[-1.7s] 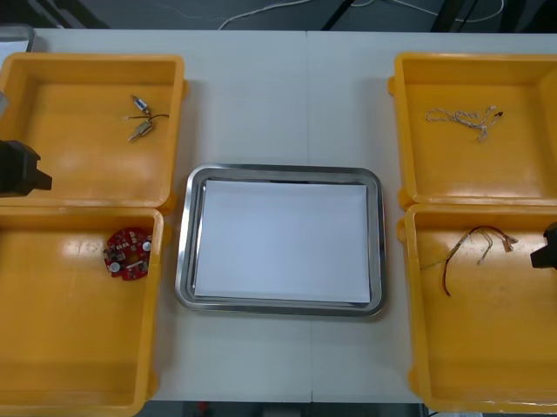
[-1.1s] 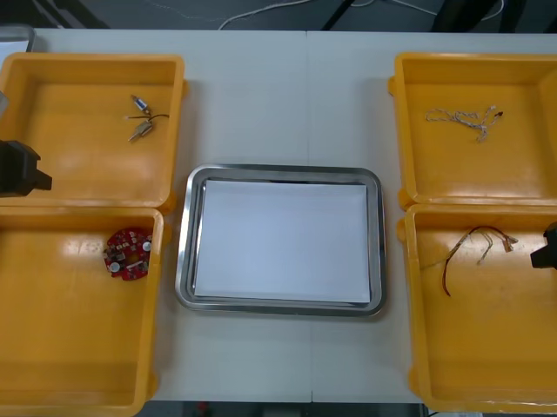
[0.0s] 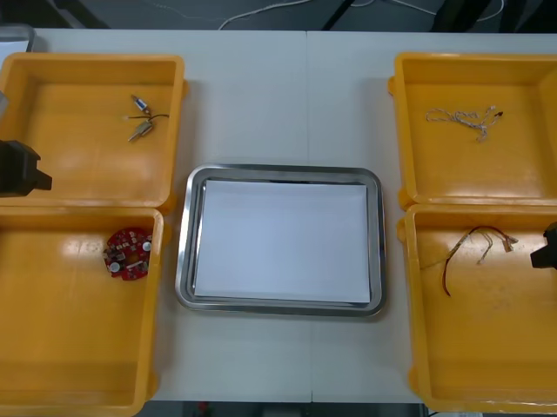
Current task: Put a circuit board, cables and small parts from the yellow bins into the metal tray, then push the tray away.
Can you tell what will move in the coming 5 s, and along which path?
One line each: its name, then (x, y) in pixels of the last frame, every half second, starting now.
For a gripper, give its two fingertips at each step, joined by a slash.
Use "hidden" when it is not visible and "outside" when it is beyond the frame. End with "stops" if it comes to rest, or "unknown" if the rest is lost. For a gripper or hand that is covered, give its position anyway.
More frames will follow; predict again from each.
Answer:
robot's left gripper: (50, 185)/(17, 187) (50, 185)/(17, 187) (50, 185)/(17, 187) (47, 194)/(15, 196) (51, 247)/(18, 249) (68, 260)/(35, 265) (101, 246)/(71, 251) (112, 253)/(83, 258) (117, 251)/(88, 257) (122, 255)/(94, 259) (125, 258)/(97, 261)
robot's right gripper: (532, 263)/outside (532, 263)/outside (532, 263)/outside (521, 274)/(555, 277) (489, 272)/(520, 277) (464, 279)/(494, 282) (440, 284)/(468, 290) (432, 284)/(459, 290) (431, 286)/(454, 291) (443, 288)/(443, 289) (450, 294)/(450, 294)

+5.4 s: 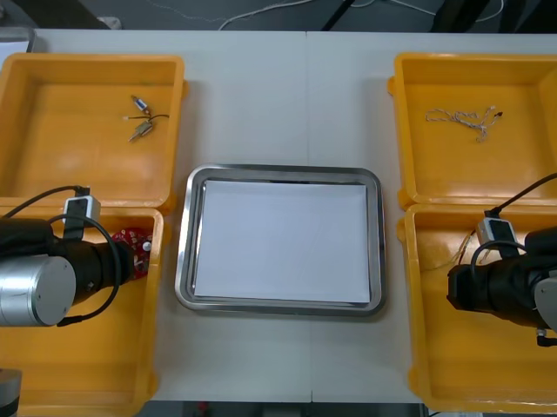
red round circuit board: (130, 254) (129, 254) (127, 255) (121, 260) (102, 275) (66, 288) (59, 293) (54, 297) stops
multicolored wire harness: (473, 252) (476, 257) (483, 271) (492, 285) (499, 294) (494, 300) stops
robot's left gripper: (131, 258)/(103, 262) (126, 265)/(103, 267) (118, 266)/(111, 266) (114, 271)/(107, 271) (85, 286)/(78, 285) (50, 298)/(43, 298) (39, 309)/(32, 309) (42, 307)/(23, 306) (25, 308)/(4, 306) (40, 298)/(13, 296) (71, 313)/(41, 311)
robot's right gripper: (458, 291)/(459, 291) (471, 296)/(471, 296) (490, 317)/(490, 317) (507, 338)/(507, 338) (512, 348)/(516, 349) (499, 345)/(532, 351) (487, 302)/(517, 305) (476, 295)/(505, 298) (468, 297)/(496, 299) (466, 299)/(493, 299) (479, 297)/(479, 297)

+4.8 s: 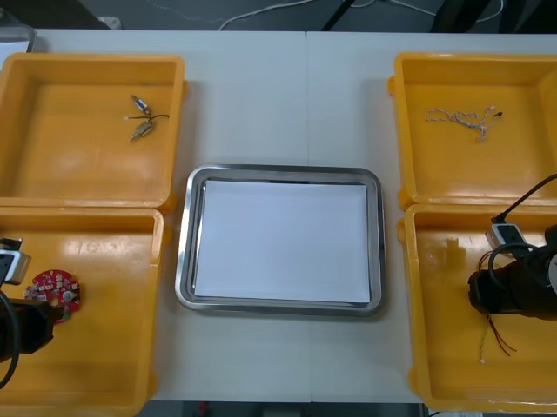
red round circuit board: (54, 297) (54, 297) (54, 297) (55, 295) (56, 293) (42, 286) (24, 280) (58, 234) (96, 224) (136, 225) (171, 230)
multicolored wire harness: (494, 301) (492, 298) (507, 294) (513, 282) (520, 270) (514, 250) (503, 240) (498, 233) stops
robot's left gripper: (60, 310)/(30, 308) (72, 316)/(42, 313) (75, 317)/(48, 315) (72, 317)/(55, 316) (64, 317)/(61, 316) (50, 311)/(47, 311) (29, 315)/(25, 316) (70, 264)/(66, 264) (107, 248)/(103, 248) (143, 257)/(140, 258) (182, 259)/(179, 259)
robot's right gripper: (472, 298)/(486, 298) (478, 293)/(479, 293) (495, 286)/(496, 286) (512, 283)/(513, 283) (511, 262)/(512, 262) (501, 240)/(502, 240) (490, 237)/(490, 237) (483, 228)/(484, 228) stops

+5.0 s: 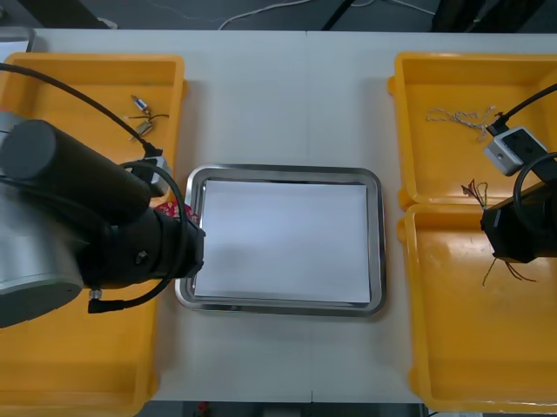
red round circuit board: (171, 230) hidden hidden hidden (231, 254) stops
multicolored wire harness: (497, 231) (497, 231) (497, 231) (497, 231) (497, 231) (497, 231) (497, 231) (492, 229) (467, 230) (409, 242) hidden
robot's left gripper: (182, 259)/(179, 259) (211, 261)/(208, 261) (246, 257)/(243, 257) (246, 263)/(244, 263) (241, 278)/(239, 278) (240, 276)/(237, 275) (247, 276)/(229, 274) (251, 266)/(222, 263) (212, 223)/(179, 224) (139, 168)/(107, 166) (93, 158)/(62, 156)
robot's right gripper: (484, 227)/(485, 226) (484, 227)/(485, 226) (484, 226)/(485, 226) (484, 226)/(485, 226) (484, 226)/(485, 226) (484, 226)/(485, 226) (484, 226)/(485, 226) (484, 226)/(485, 226) (460, 223)/(460, 222) (397, 241)/(398, 241) (356, 251)/(356, 250)

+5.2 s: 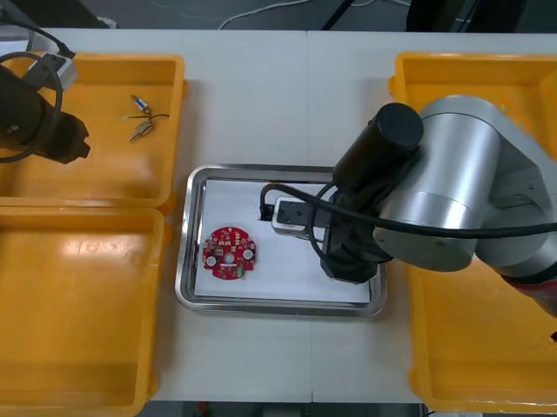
robot's left gripper: (86, 152)/(58, 144) (88, 131)/(59, 123) (107, 120)/(81, 109) (141, 128)/(119, 119) (147, 145)/(127, 133) (147, 134)/(127, 122) (154, 134)/(134, 123) (160, 135)/(141, 123) (161, 137)/(143, 125) (161, 135)/(143, 124) (152, 134)/(147, 130)
robot's right gripper: (332, 248)/(332, 247) (311, 273)/(310, 272) (315, 280)/(315, 279) (315, 292)/(313, 262) (332, 276)/(336, 244) (333, 234)/(352, 209) (389, 222)/(417, 210) (445, 207)/(476, 207) (496, 186)/(530, 192) (505, 172)/(538, 182) (490, 139)/(521, 147)

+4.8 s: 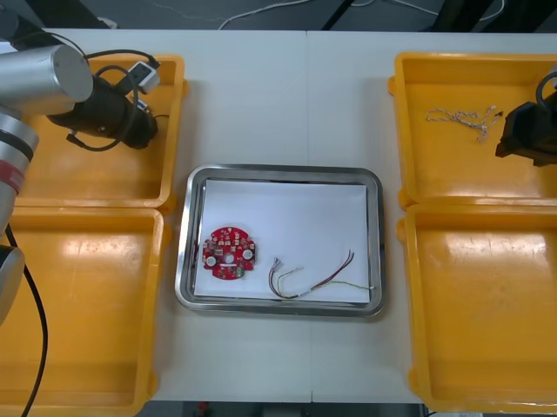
small silver motor with leads: (144, 128) (140, 136) (104, 160) (96, 156) (135, 180) (196, 198) hidden hidden (220, 197) (219, 206) (218, 208)
white twisted cable: (466, 121) (466, 121) (466, 121) (466, 121) (466, 121) (466, 121) (462, 127) (461, 143) (462, 154) stops
robot's left gripper: (153, 134)/(147, 130) (147, 144)/(142, 140) (111, 167)/(106, 162) (89, 151)/(81, 150) (140, 193)/(131, 191) (194, 218)/(185, 217) (210, 210)/(201, 210) (220, 201)/(212, 201) (220, 201)/(213, 200) (224, 203)/(208, 202) (232, 202)/(203, 200)
robot's right gripper: (499, 155)/(531, 163) (481, 125)/(510, 133) (483, 114)/(511, 121) (484, 116)/(510, 124) (472, 128)/(496, 135) (481, 140)/(487, 141) (482, 147)/(483, 147) (491, 158)/(492, 158) (478, 159)/(505, 160) (476, 161)/(502, 155) (464, 148)/(485, 136)

